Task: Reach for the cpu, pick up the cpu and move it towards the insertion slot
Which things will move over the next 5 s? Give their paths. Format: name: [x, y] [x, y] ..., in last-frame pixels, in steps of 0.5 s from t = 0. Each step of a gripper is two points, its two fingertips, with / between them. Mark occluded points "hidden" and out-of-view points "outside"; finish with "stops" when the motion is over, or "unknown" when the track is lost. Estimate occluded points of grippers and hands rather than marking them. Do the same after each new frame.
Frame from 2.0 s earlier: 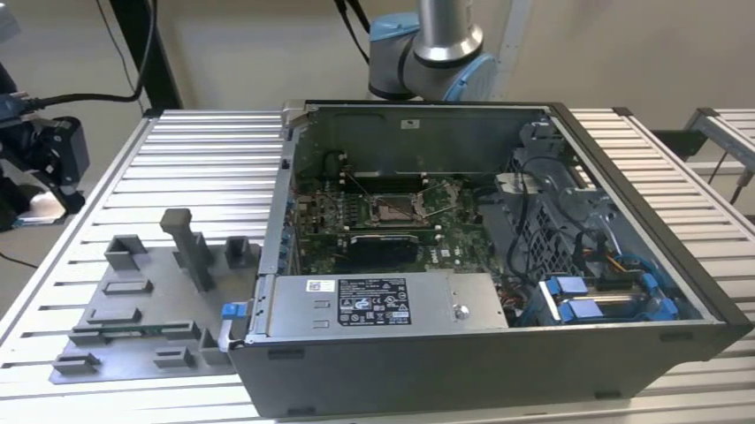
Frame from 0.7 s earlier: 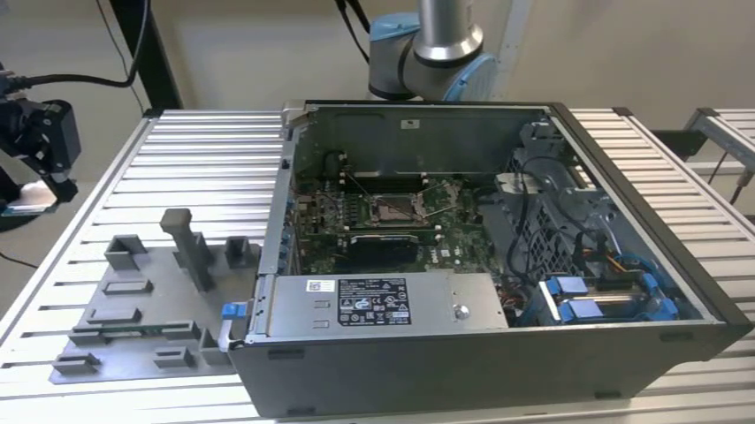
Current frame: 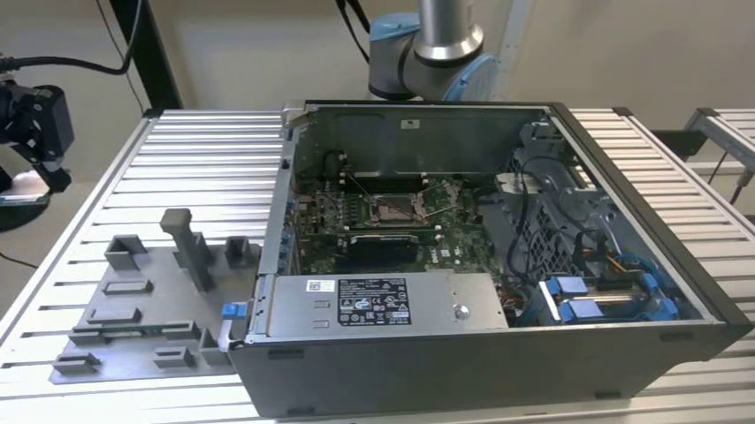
square silver CPU: [24, 188] [18, 179] [13, 168] [8, 163] [6, 160] [6, 159] [18, 159] [31, 159] [43, 159] [54, 159] [64, 159]
black two-finger gripper: [0, 192]/[60, 190] [0, 183]/[54, 181] [0, 173]/[48, 171] [0, 167]/[44, 165] [0, 165]/[43, 163] [0, 165]/[43, 163] [7, 165]/[55, 162] [13, 164]/[68, 162] [20, 164]/[80, 161] [30, 163]/[91, 161] [39, 163]/[99, 161]

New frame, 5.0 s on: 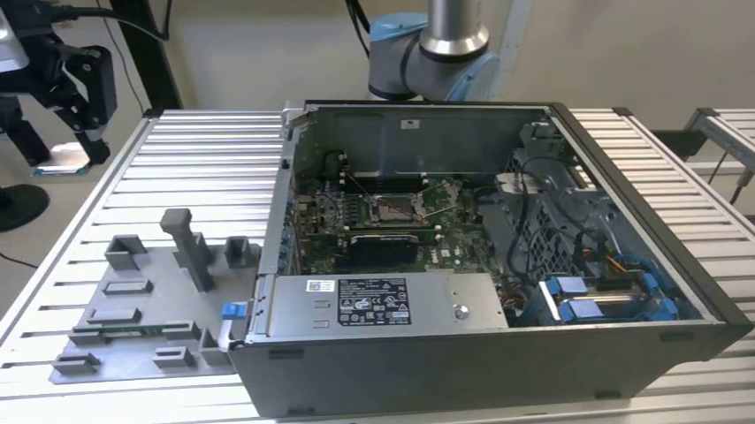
square silver CPU: [64, 159] [73, 158] [83, 158] [97, 158] [113, 158] [130, 157] [146, 156] [162, 156] [177, 156] [195, 155] [215, 154]
black two-finger gripper: [39, 163]/[99, 161] [49, 163]/[109, 161] [58, 163]/[118, 160] [71, 163]/[131, 160] [88, 162]/[146, 160] [105, 162]/[161, 160] [121, 161]/[177, 160] [137, 161]/[192, 160] [152, 161]/[208, 159] [169, 161]/[224, 159] [189, 160]/[243, 159]

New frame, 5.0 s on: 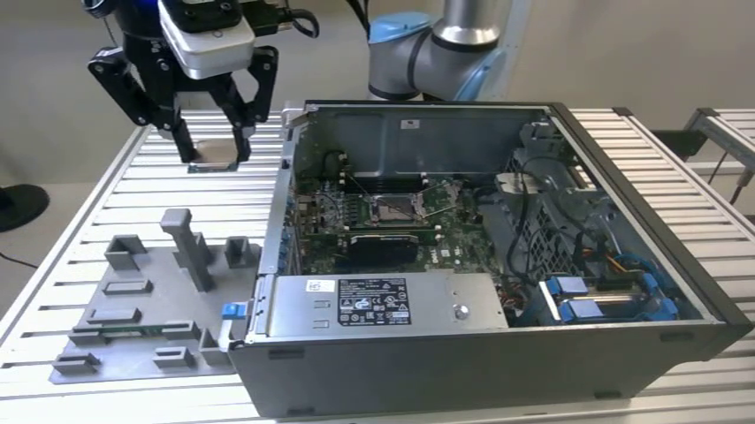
square silver CPU: [215, 154] [231, 154] [248, 154] [267, 153] [286, 153] [304, 153] [322, 153] [340, 153] [357, 153] [372, 152] [389, 151]
black two-finger gripper: [189, 160]/[243, 159] [205, 160]/[259, 159] [222, 160]/[276, 159] [240, 159]/[294, 159] [258, 159]/[312, 158] [277, 159]/[330, 158] [295, 158]/[349, 157] [314, 158]/[367, 157] [333, 158]/[385, 157] [346, 158]/[398, 157] [364, 157]/[415, 156]

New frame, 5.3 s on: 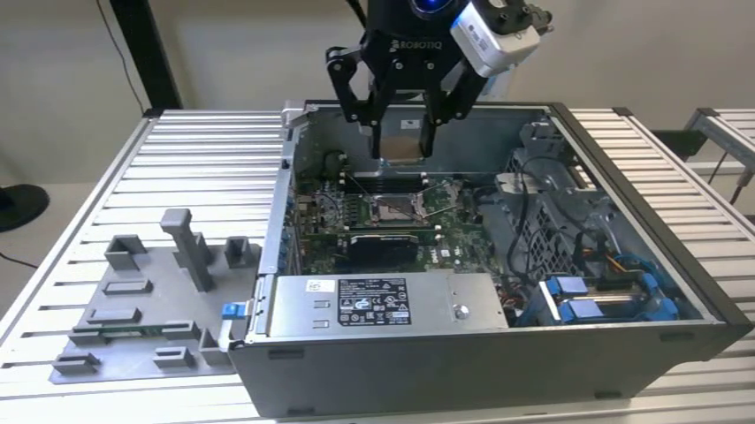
square silver CPU: [400, 151] [411, 150] [420, 149] [425, 149] [428, 149] [428, 149] [427, 148] [426, 145] [425, 143] [422, 137] [419, 132]
black two-finger gripper: [375, 157]/[426, 155] [386, 157]/[437, 155] [395, 157]/[446, 155] [400, 157]/[451, 155] [403, 157]/[454, 156] [403, 157]/[454, 156] [403, 154]/[453, 154] [402, 151]/[452, 151] [401, 148]/[451, 148] [399, 143]/[447, 143] [397, 138]/[444, 138]

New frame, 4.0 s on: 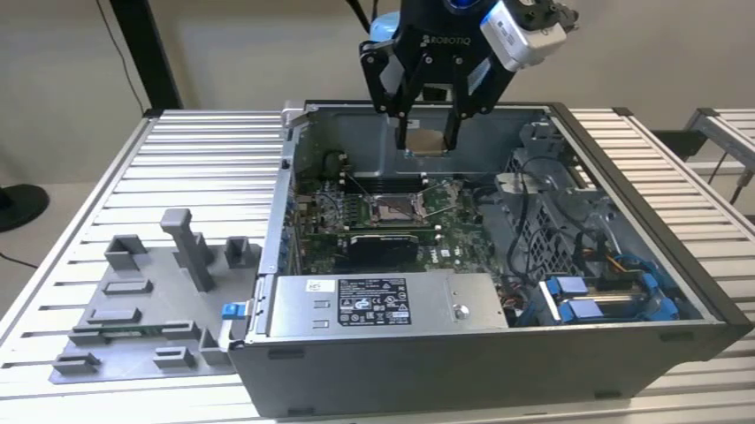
square silver CPU: [425, 143] [422, 137] [419, 132] [416, 127] [413, 121] [411, 118] [409, 114] [407, 111] [408, 108] stops
black two-finger gripper: [401, 148]/[451, 148] [399, 143]/[447, 143] [397, 138]/[444, 138] [394, 132]/[441, 132] [392, 127]/[437, 127] [390, 123]/[434, 123] [388, 119]/[431, 120] [386, 116]/[428, 117] [387, 113]/[429, 114] [388, 110]/[429, 111] [388, 107]/[429, 107]

